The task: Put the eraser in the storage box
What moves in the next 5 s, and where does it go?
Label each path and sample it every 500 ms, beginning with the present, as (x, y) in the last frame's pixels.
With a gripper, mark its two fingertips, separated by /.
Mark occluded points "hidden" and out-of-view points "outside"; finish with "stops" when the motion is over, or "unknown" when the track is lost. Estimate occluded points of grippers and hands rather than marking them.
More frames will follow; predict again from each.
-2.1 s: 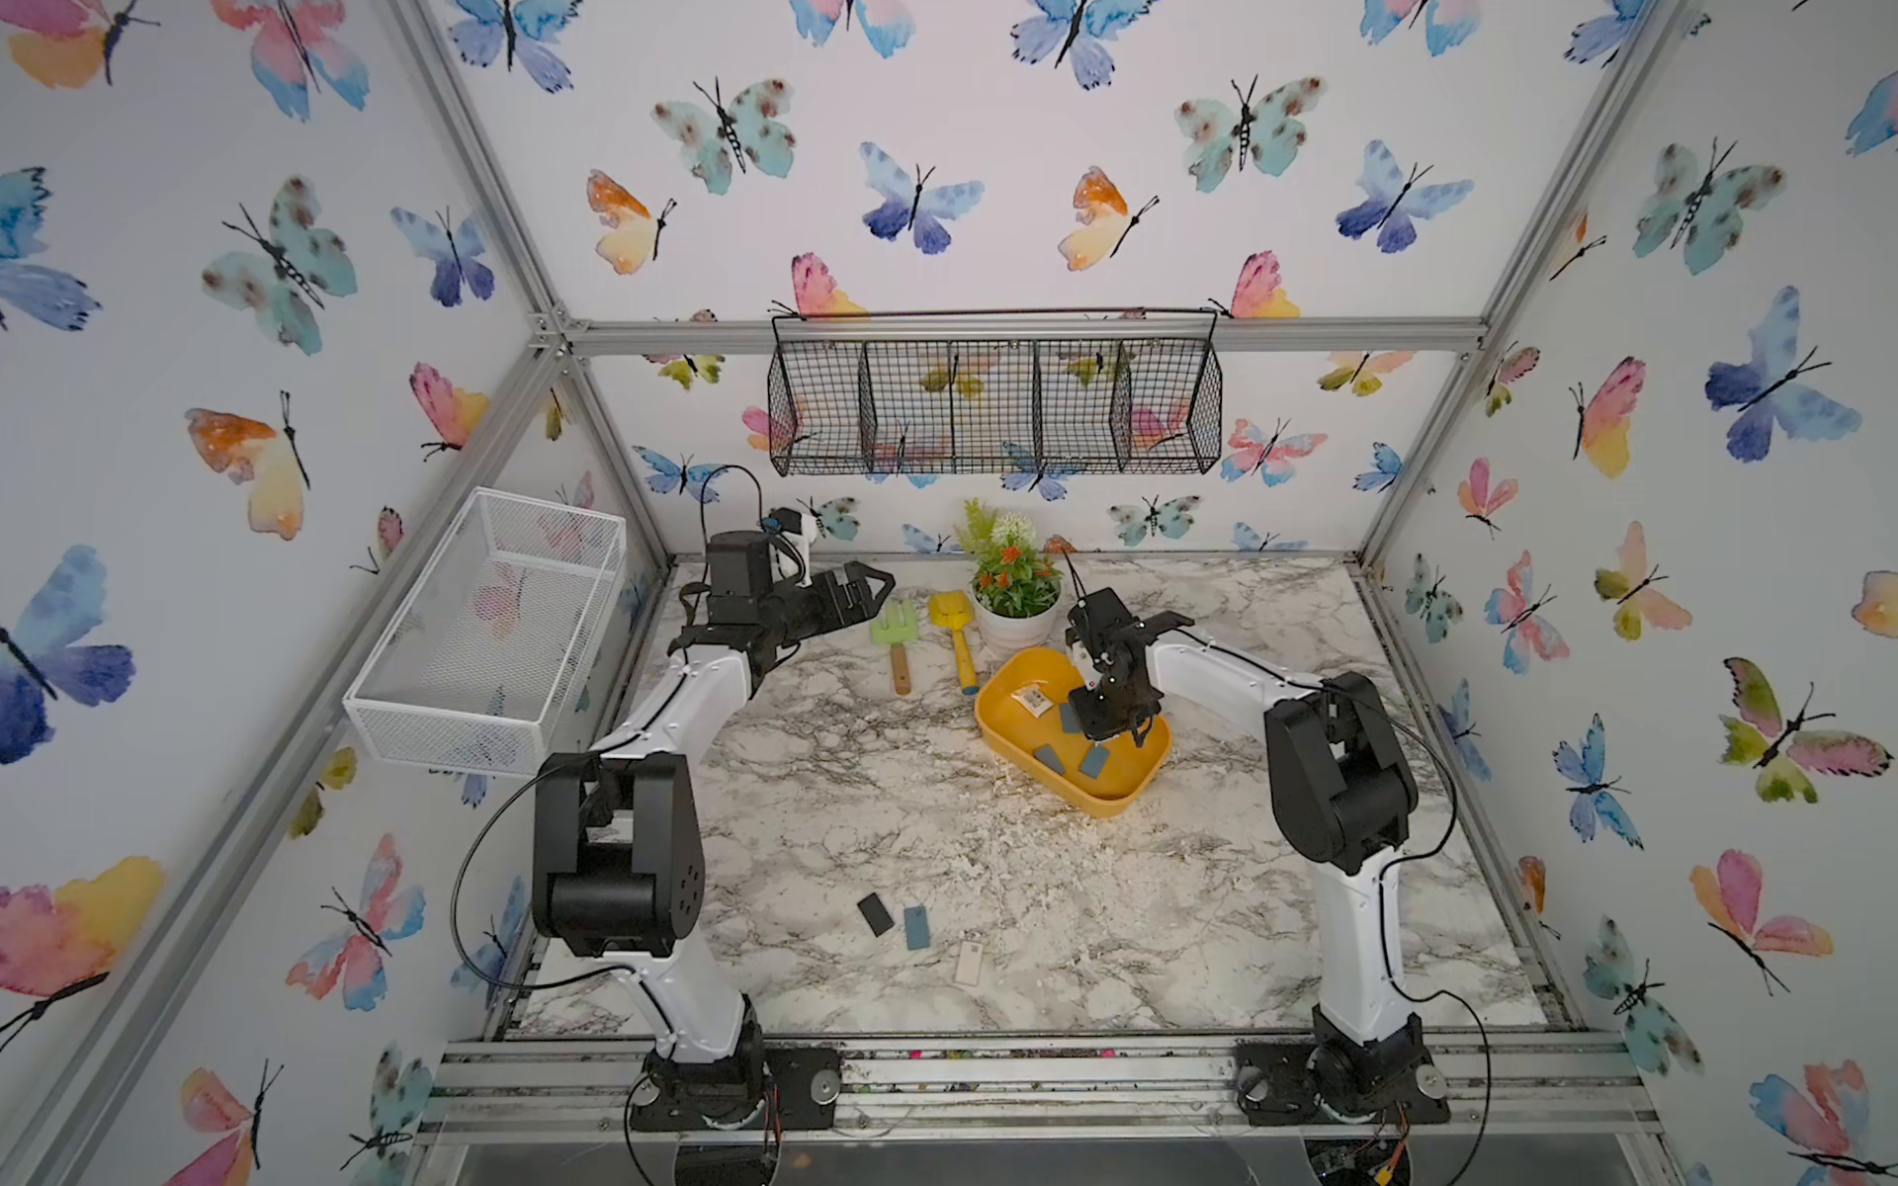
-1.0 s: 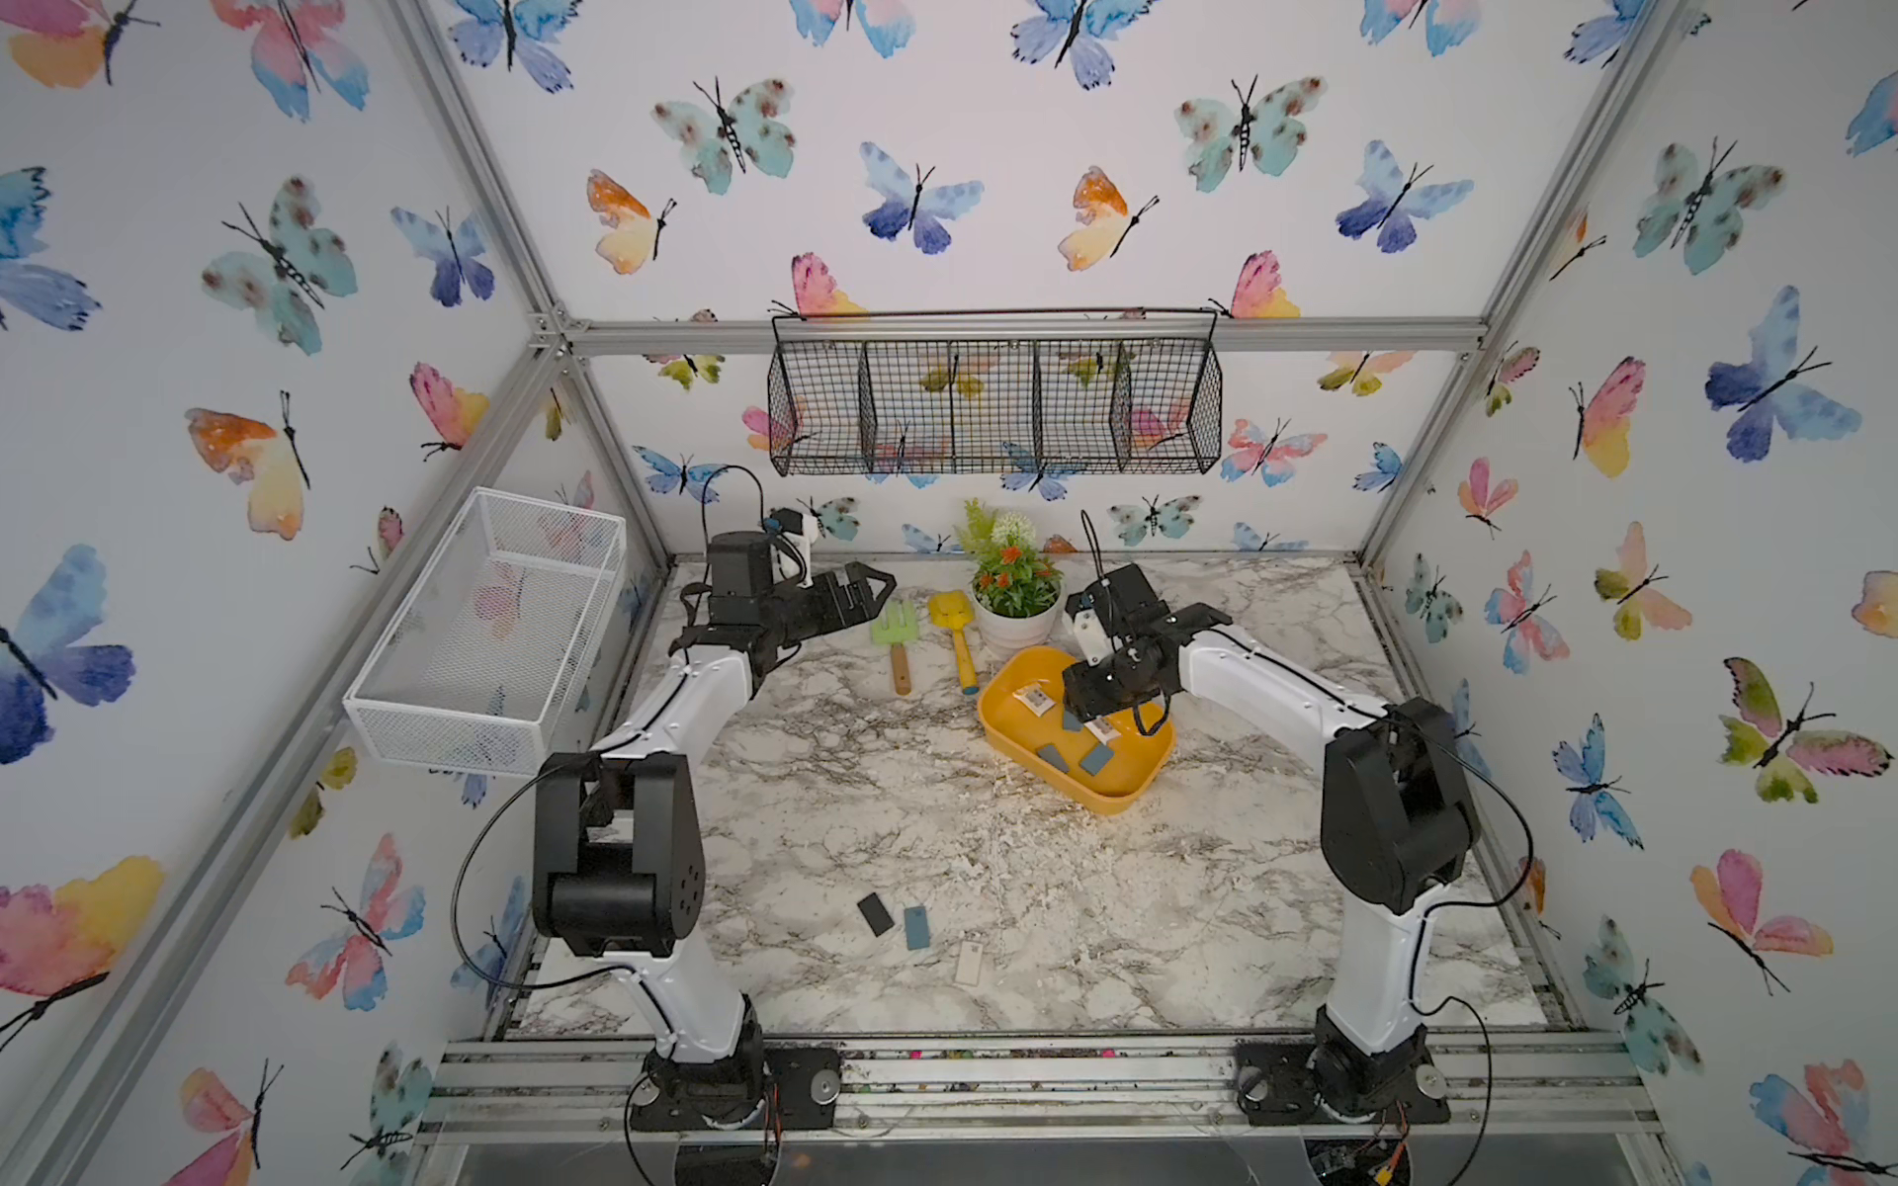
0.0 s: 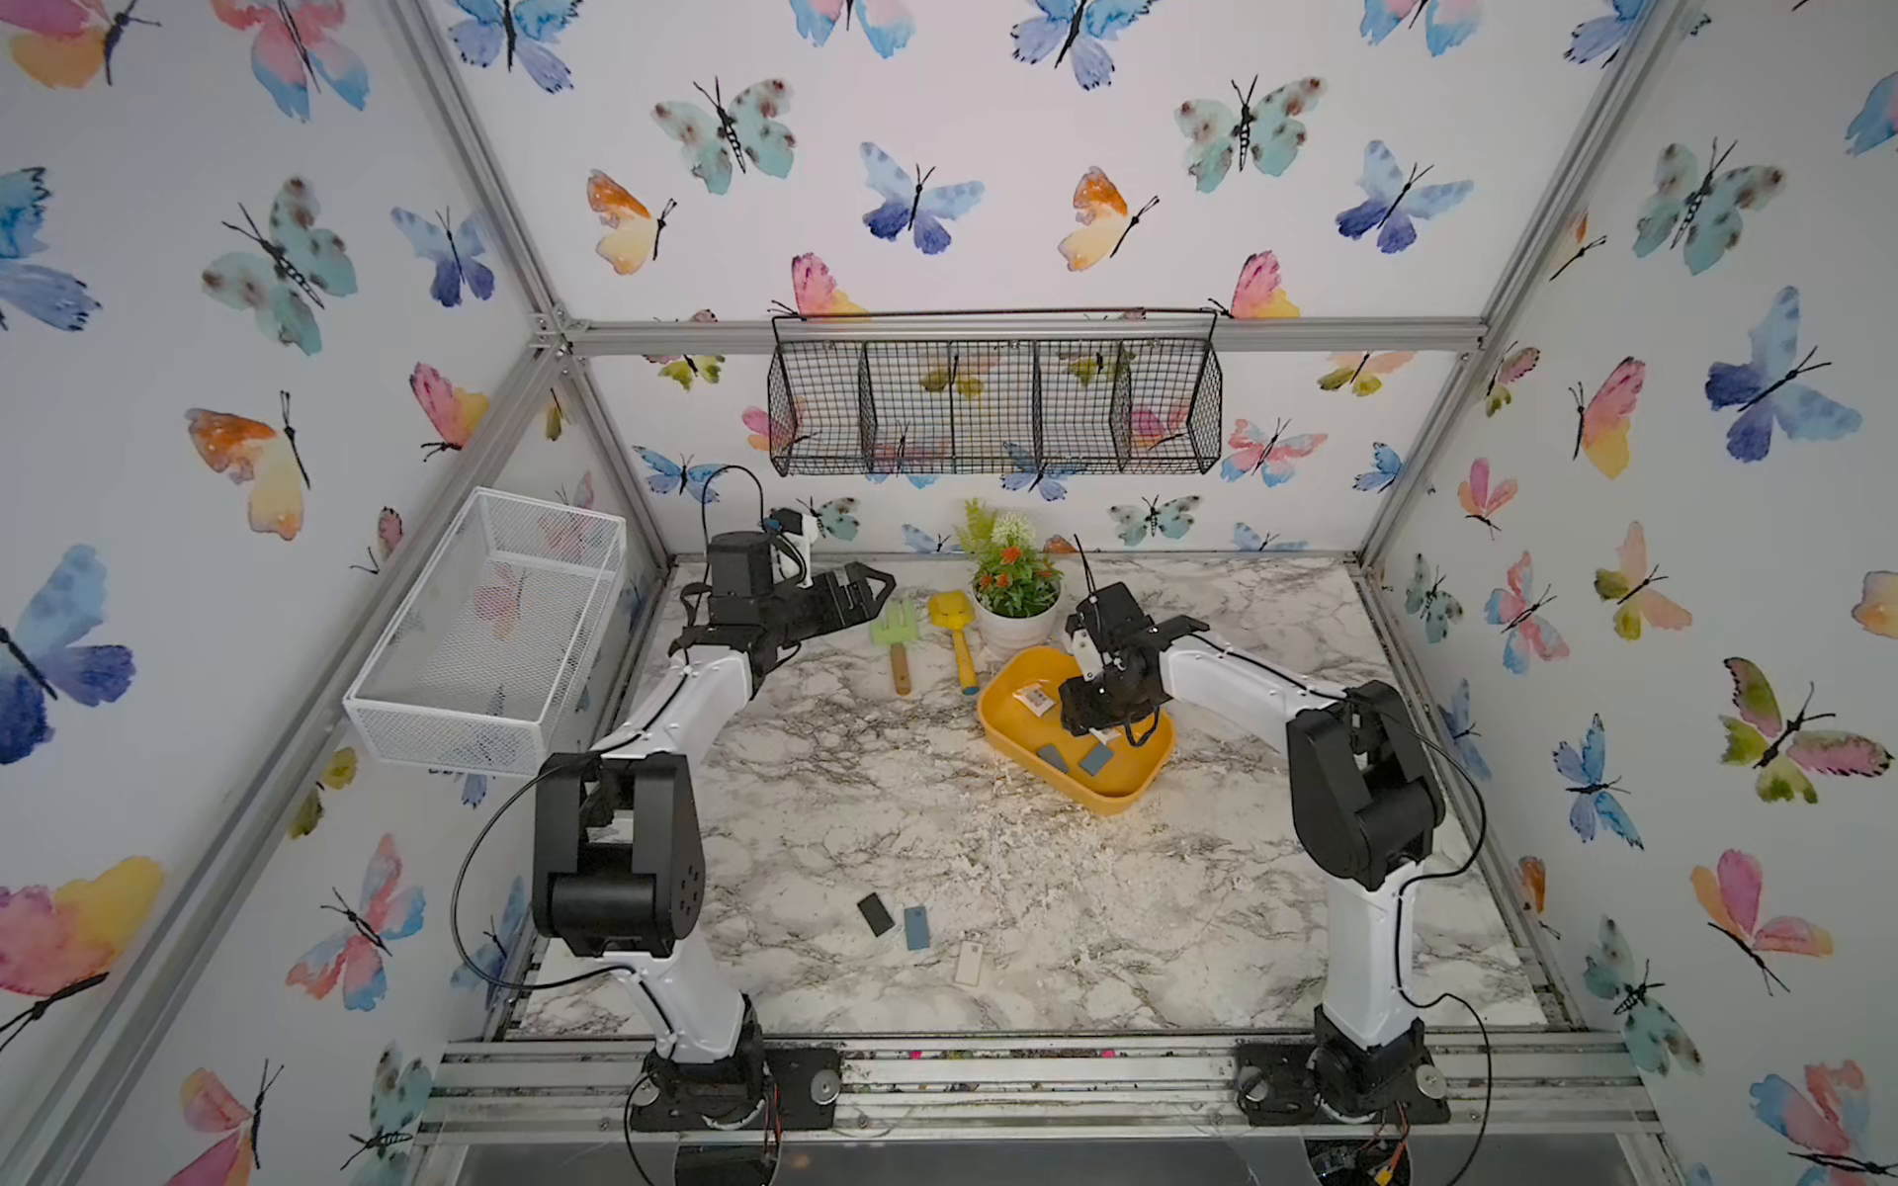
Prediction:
robot's left gripper: (843, 597)/(893, 581) (843, 598)/(893, 582) (842, 599)/(893, 583) (839, 601)/(890, 585) (763, 603)/(813, 574) (723, 637)/(769, 600) (721, 640)/(764, 602) (722, 639)/(765, 602) (722, 638)/(765, 602) (734, 627)/(776, 595) (836, 599)/(882, 588)
robot's right gripper: (1061, 725)/(1096, 716) (1061, 732)/(1095, 724) (1057, 733)/(1092, 725) (1026, 670)/(1064, 657) (952, 898)/(988, 870) (889, 930)/(929, 897) (903, 953)/(945, 917) (913, 935)/(937, 912) (922, 924)/(935, 911) (995, 749)/(1010, 743) (1037, 710)/(1051, 707)

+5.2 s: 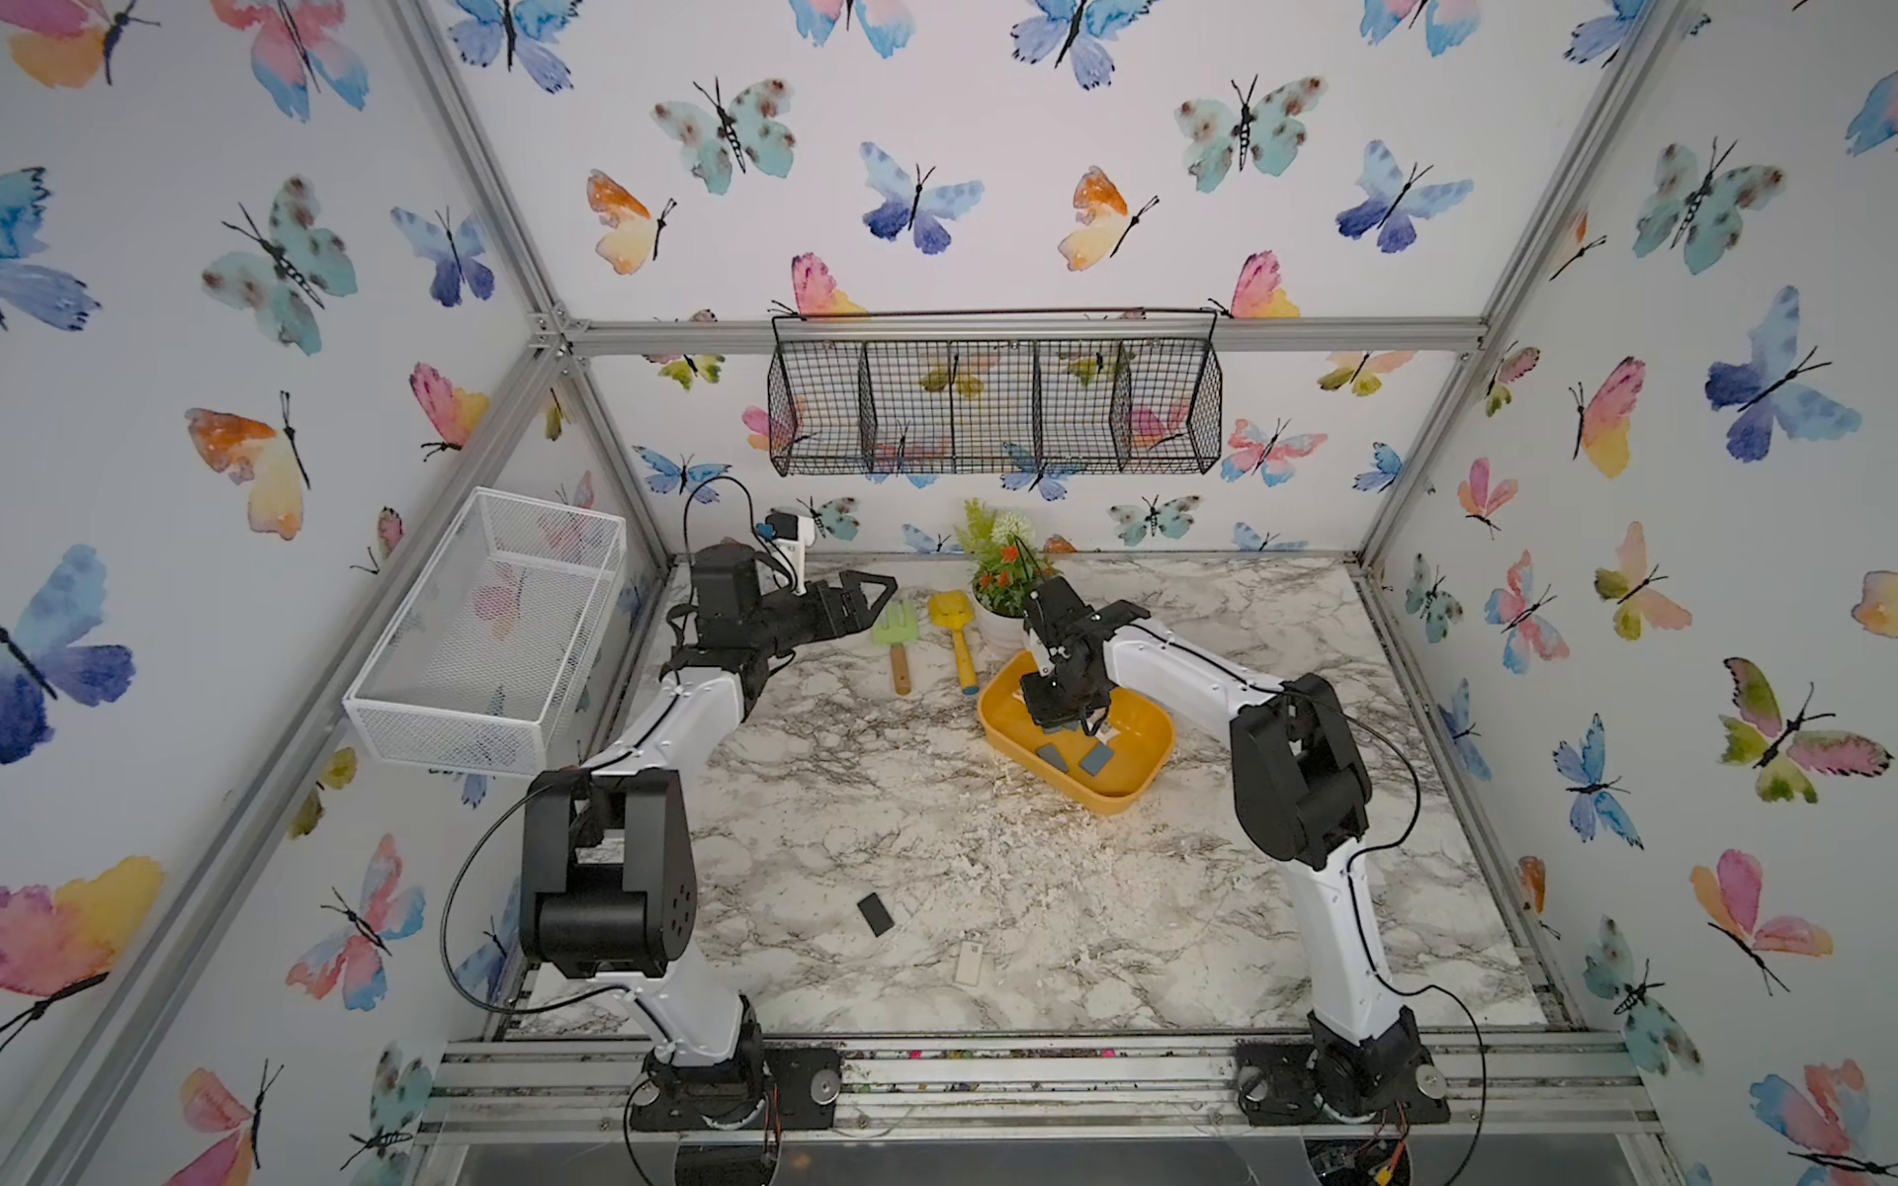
yellow storage box: (1074, 729) (1071, 735) (1041, 768) stops
black eraser: (875, 913) (875, 913) (875, 913) (875, 913) (875, 913) (875, 913) hidden hidden hidden hidden (979, 762)
robot's left gripper: (848, 592)/(893, 582) (851, 599)/(896, 588) (851, 603)/(896, 592) (844, 605)/(891, 592) (760, 624)/(806, 596) (718, 669)/(758, 628) (715, 670)/(753, 628) (717, 668)/(754, 627) (779, 607)/(814, 590) (894, 594)/(929, 598) (895, 589)/(930, 592)
robot's right gripper: (1038, 719)/(1052, 716) (1031, 746)/(1044, 742) (1001, 784)/(1022, 773) (983, 733)/(1027, 709) (897, 879)/(935, 828) (871, 947)/(903, 895) (858, 942)/(884, 901) (873, 918)/(883, 902) (957, 703)/(969, 696) (969, 725)/(980, 720) (974, 757)/(984, 752)

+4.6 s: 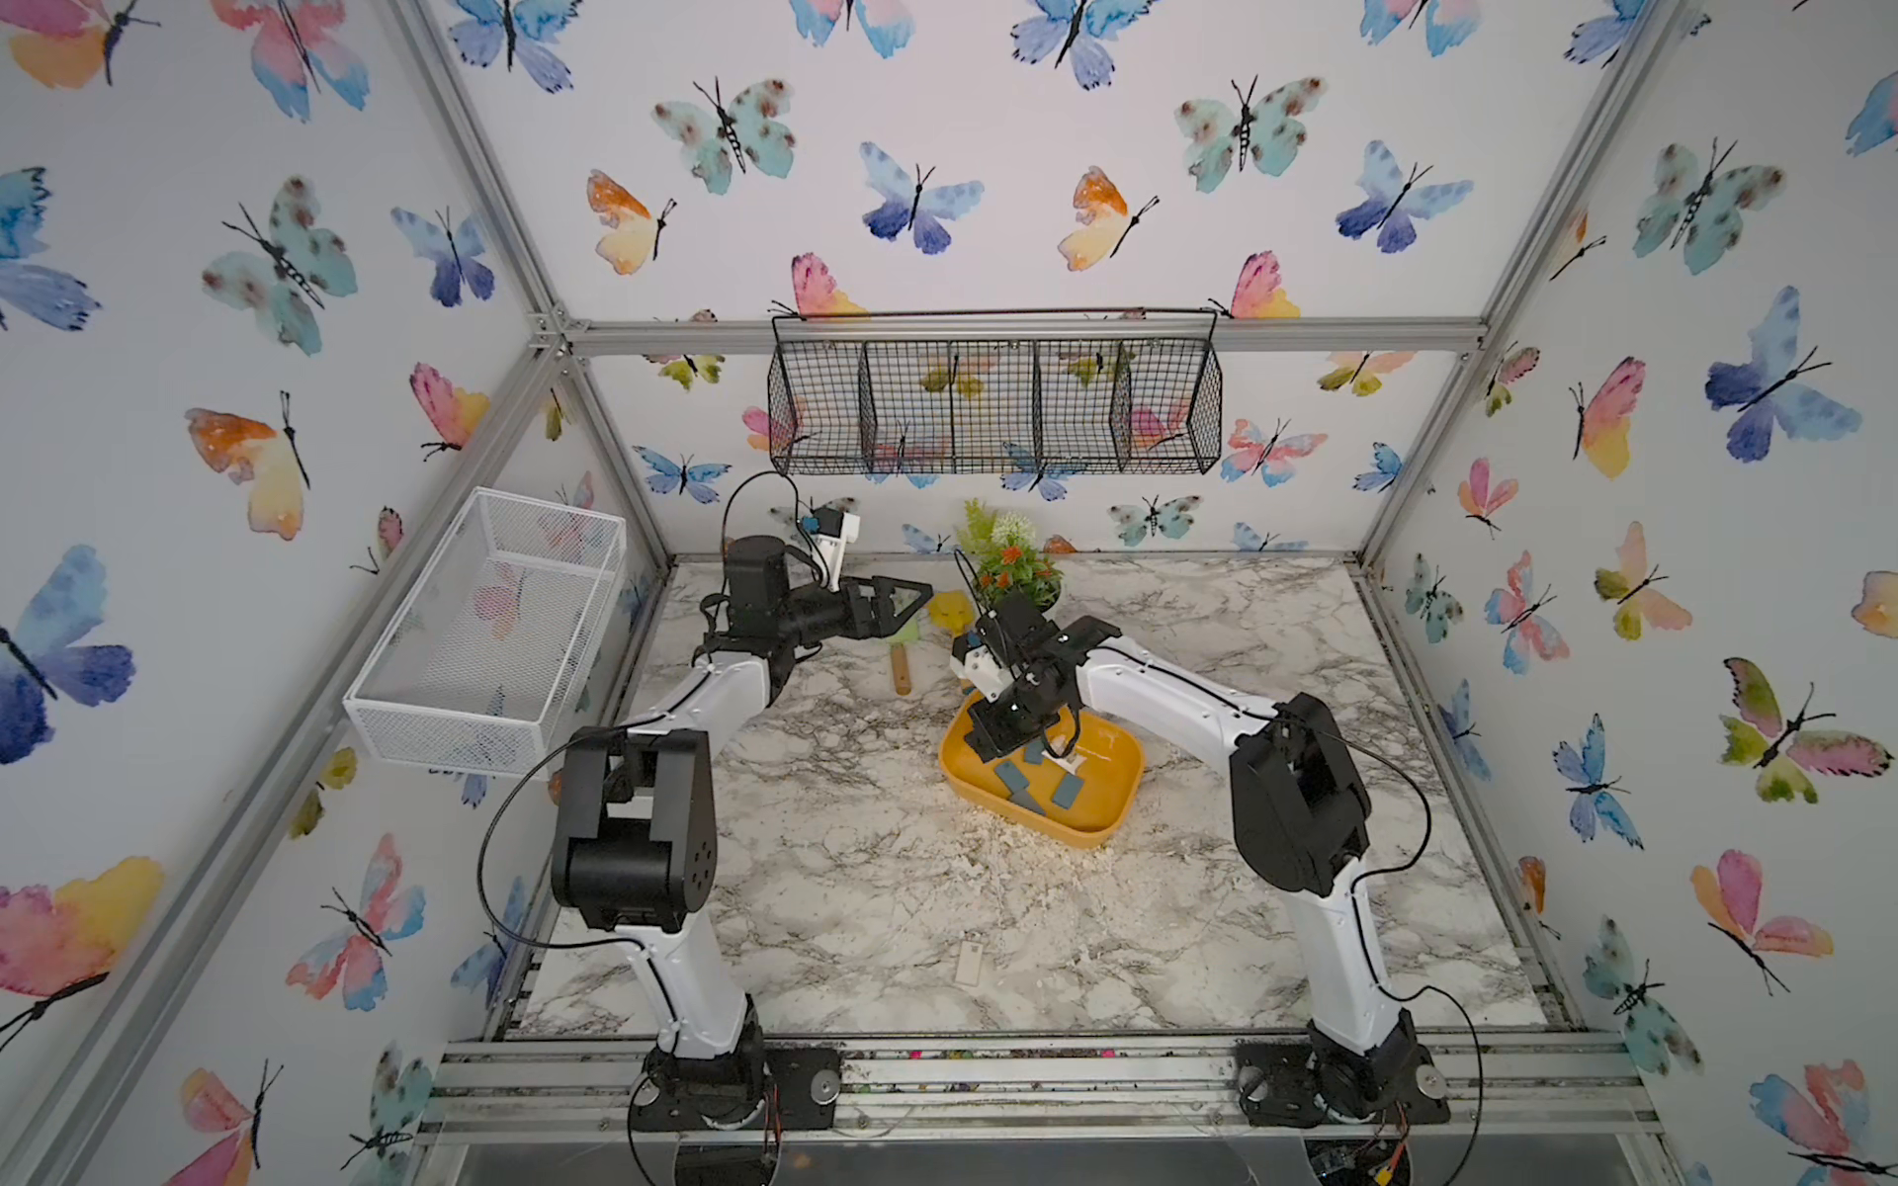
robot's left gripper: (895, 586)/(930, 589) (894, 596)/(930, 598) (890, 597)/(925, 600) (889, 597)/(923, 599) (849, 588)/(885, 581) (838, 609)/(874, 601) (821, 600)/(858, 593) stops
robot's right gripper: (976, 747)/(987, 742) (974, 768)/(984, 763) (960, 772)/(985, 761) (959, 719)/(993, 702) (980, 866)/(1023, 836) (963, 975)/(1021, 944) (941, 984)/(994, 956) (956, 980)/(986, 965) (947, 979)/(989, 955) (949, 967)/(993, 936) (943, 974)/(980, 941)

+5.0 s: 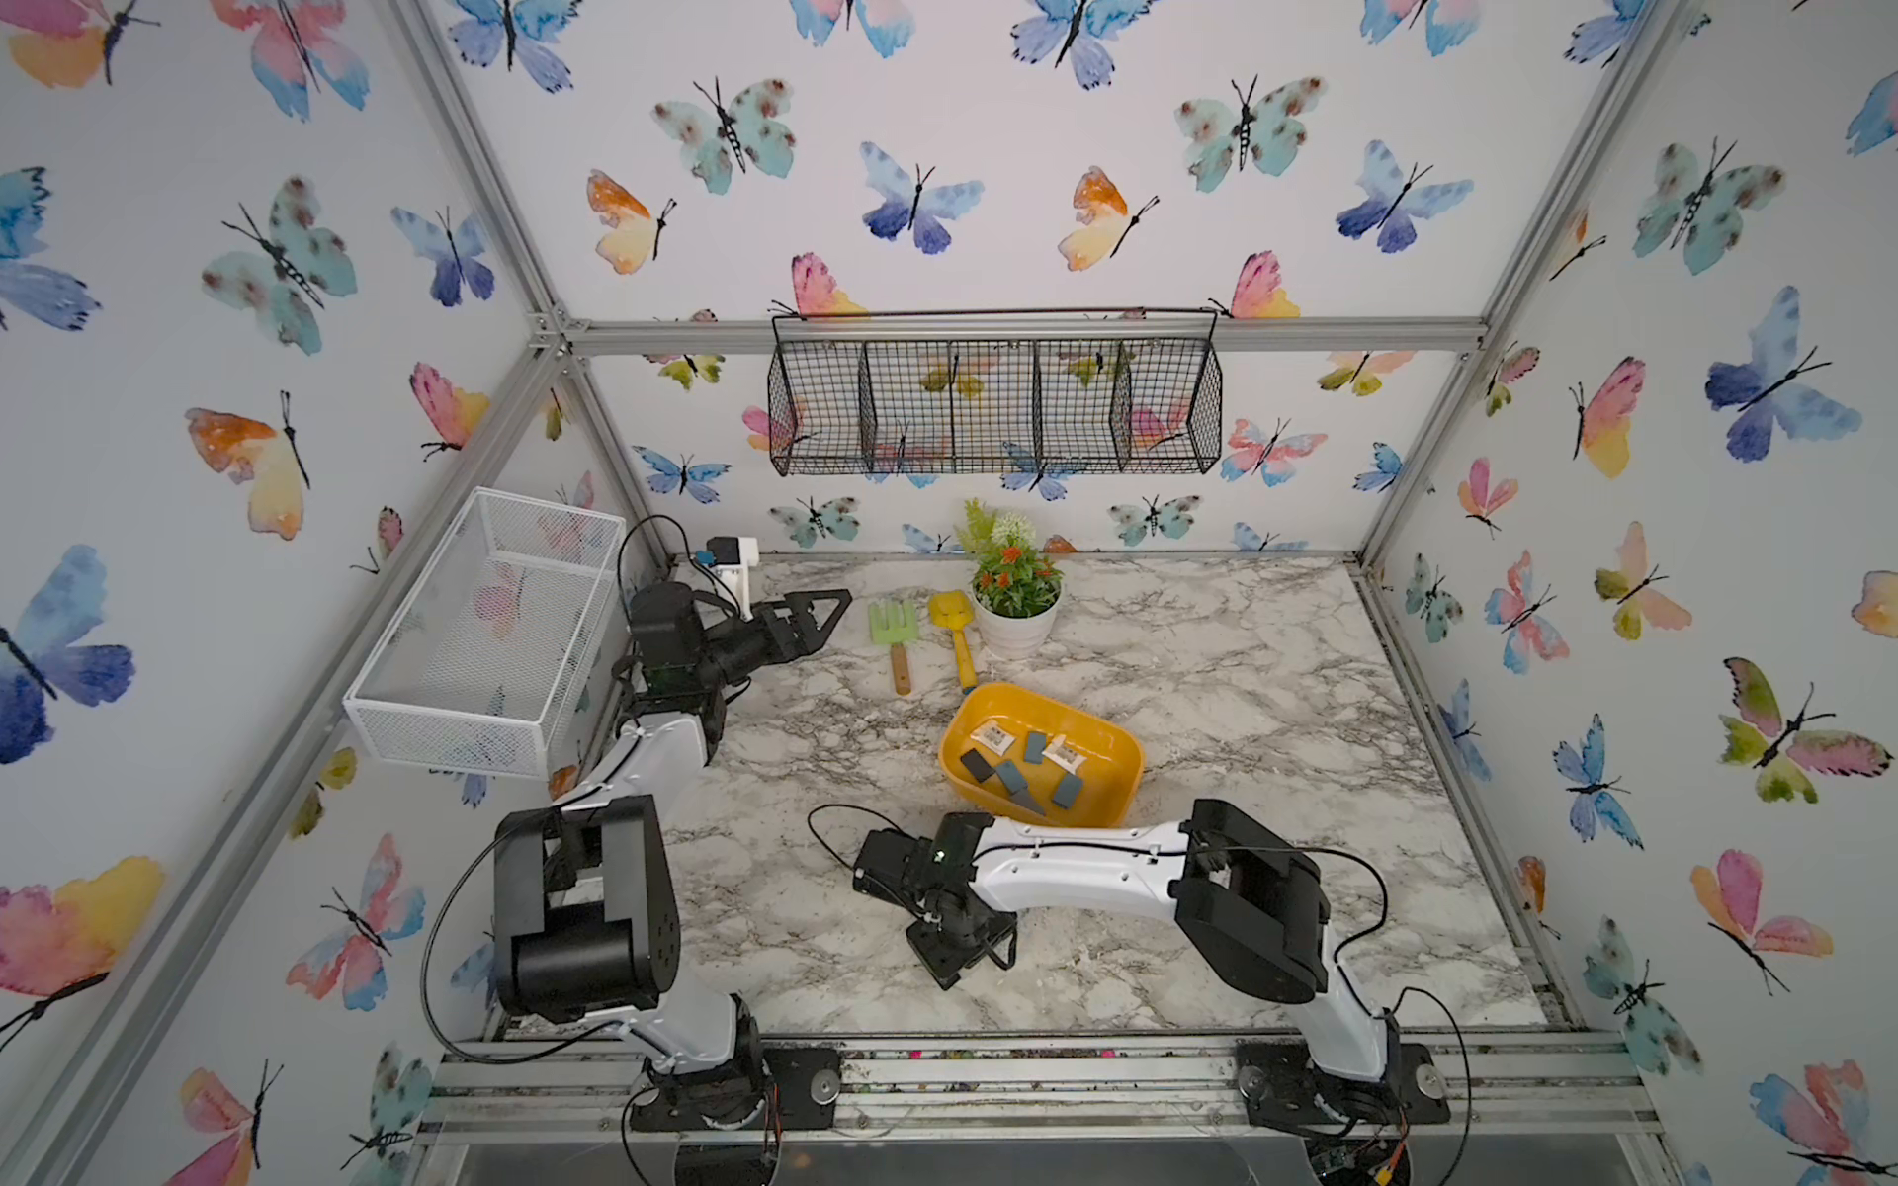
robot's left gripper: (810, 602)/(847, 595) (811, 602)/(847, 595) (811, 604)/(848, 596) (813, 605)/(849, 596) (814, 605)/(850, 595) (817, 607)/(851, 597) (817, 607)/(851, 597) (814, 611)/(851, 600) (775, 631)/(828, 621) (745, 669)/(807, 658) (718, 690)/(788, 675)
robot's right gripper: (943, 974)/(980, 941) (950, 961)/(966, 948) (969, 854)/(984, 845) (1068, 756)/(1083, 751) (1082, 753)/(1097, 749) (1094, 763)/(1109, 759) (1077, 768)/(1119, 757) (1064, 670)/(1135, 658) (1213, 675)/(1288, 682) (1245, 735)/(1322, 746) (1249, 733)/(1328, 743)

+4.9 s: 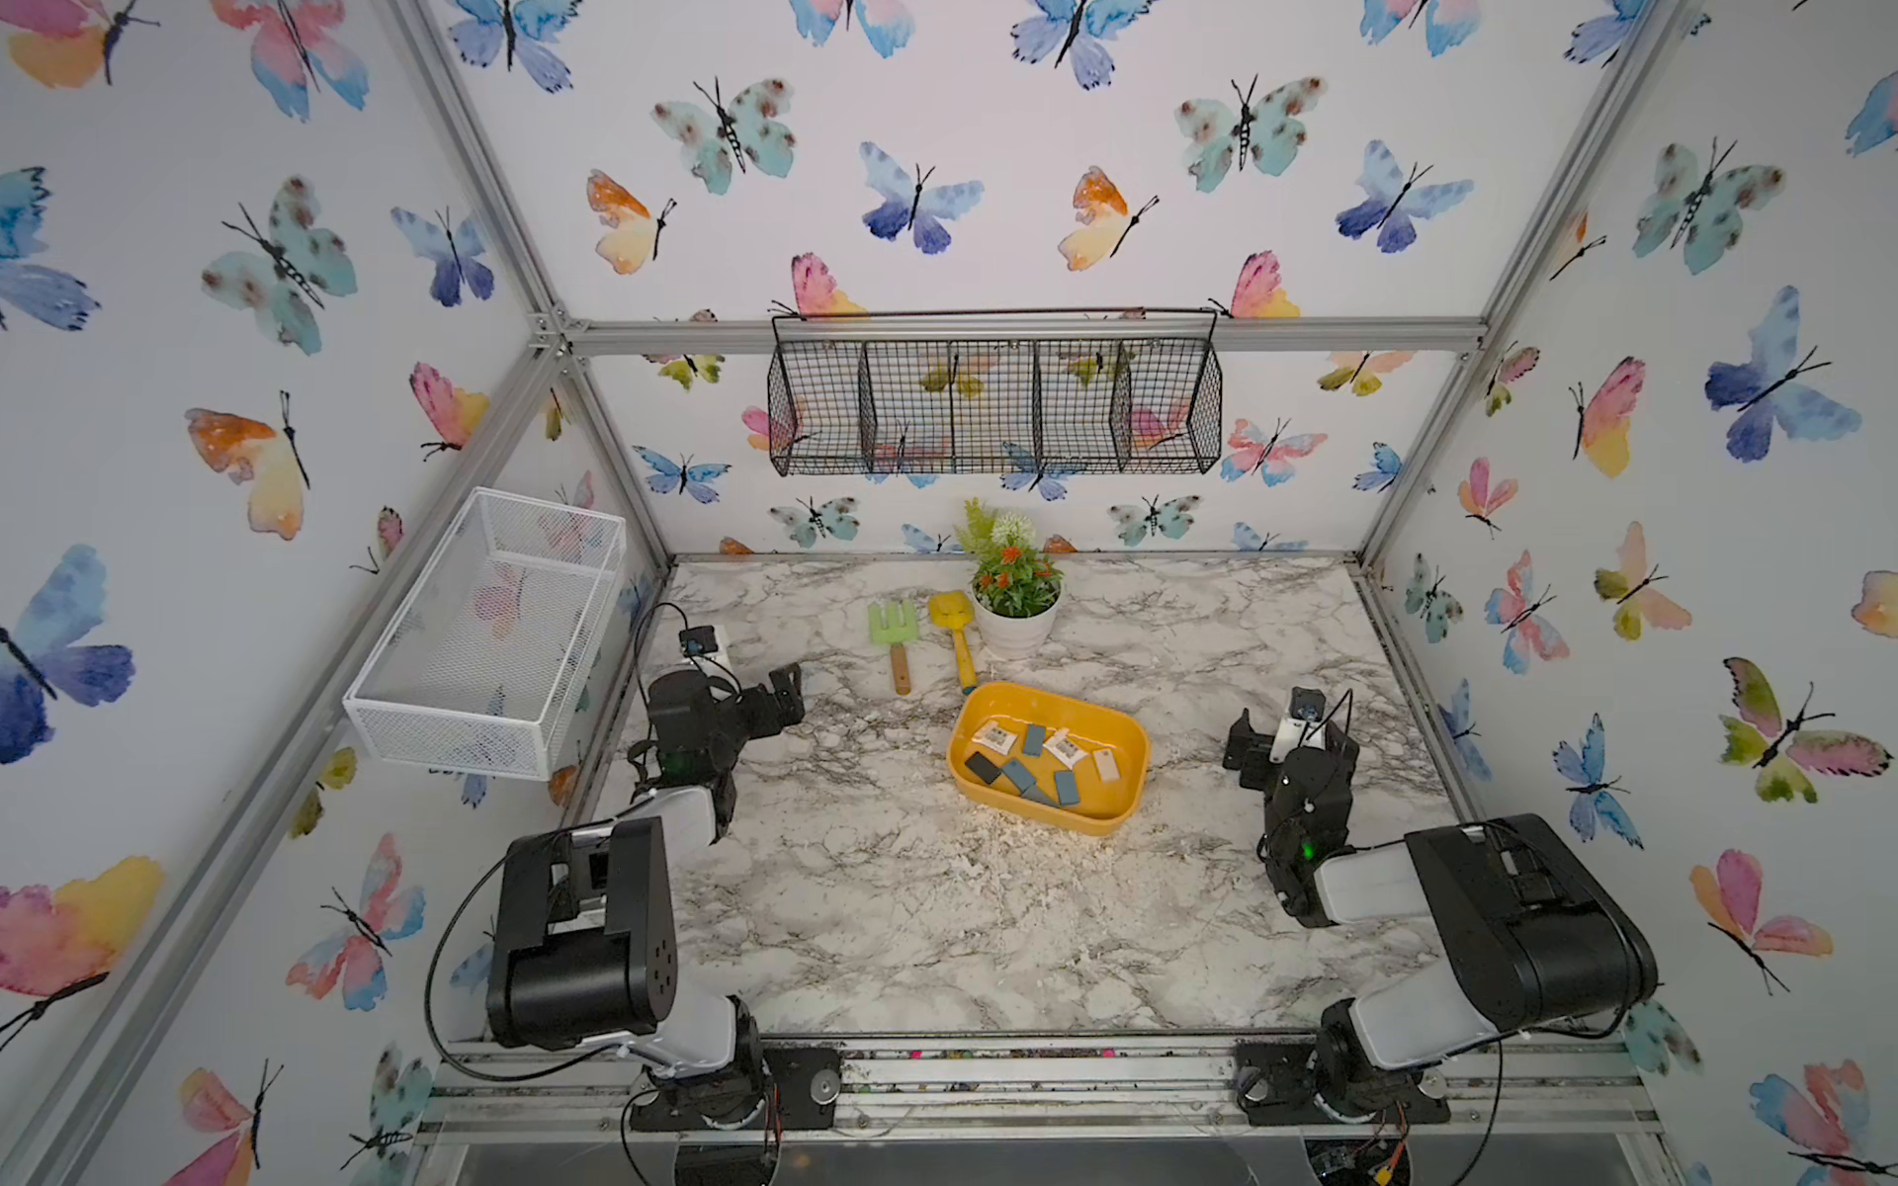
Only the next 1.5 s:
robot's left gripper: (731, 682)/(797, 669) (738, 703)/(816, 697) (711, 739)/(789, 725) (702, 743)/(781, 724)

